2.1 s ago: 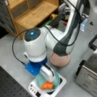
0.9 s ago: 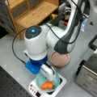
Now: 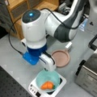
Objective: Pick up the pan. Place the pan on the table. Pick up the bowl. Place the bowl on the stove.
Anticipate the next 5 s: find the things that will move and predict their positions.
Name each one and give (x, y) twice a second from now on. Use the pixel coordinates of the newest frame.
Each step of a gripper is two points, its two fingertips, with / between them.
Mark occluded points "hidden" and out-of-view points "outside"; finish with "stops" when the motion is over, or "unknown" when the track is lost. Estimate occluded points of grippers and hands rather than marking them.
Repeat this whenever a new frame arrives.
gripper: (36, 60)/(46, 69) (41, 53)/(51, 61) (46, 49)/(56, 57) (51, 45)/(62, 52) (55, 44)/(65, 50) (57, 44)/(67, 50) (61, 42)/(71, 49) (63, 42)/(73, 48) (64, 44)/(73, 50) (61, 44)/(71, 50) (61, 45)/(70, 50)

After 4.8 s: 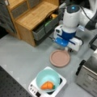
pink pan with white handle: (61, 57) (61, 57) (61, 57) (61, 57) (61, 57) (61, 57) (61, 57) (61, 55) (61, 52) (59, 49) (57, 47)
gripper: (61, 45)/(70, 50) (61, 45)/(71, 50) (62, 44)/(72, 50) (63, 44)/(72, 50) (64, 46)/(71, 49) (67, 47)/(69, 48) (67, 47)/(69, 48) (67, 45)/(69, 47) (67, 42)/(69, 43) (65, 38)/(68, 40) (63, 36)/(66, 37)

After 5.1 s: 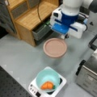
pink pan with white handle: (56, 46) (55, 44) (53, 42) (47, 40) (36, 41) (27, 45) (22, 48) (18, 52) (16, 59) (17, 62) (19, 64)
gripper: (63, 35)/(66, 37) (62, 32)/(65, 34) (61, 30)/(64, 31) (57, 27)/(60, 29) (46, 28)/(48, 30) (36, 33)/(39, 34) (31, 35)/(34, 37) (28, 40)/(31, 42) (26, 47)/(28, 49) (27, 50)/(29, 51) (28, 53)/(30, 54)

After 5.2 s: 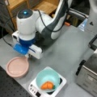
pink pan with white handle: (19, 65) (19, 66) (19, 66) (20, 67) (21, 68) (22, 69) stops
gripper: (27, 54)/(30, 55) (27, 54)/(30, 56) (28, 55)/(30, 57) (28, 56)/(30, 57) (29, 56)/(31, 57) (26, 54)/(34, 60) (25, 54)/(34, 60) (25, 52)/(34, 58) (26, 46)/(36, 53) (28, 41)/(38, 48) (32, 36)/(43, 42)

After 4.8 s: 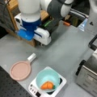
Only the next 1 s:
gripper: (30, 38)/(41, 44) (37, 33)/(48, 40) (44, 30)/(56, 36)

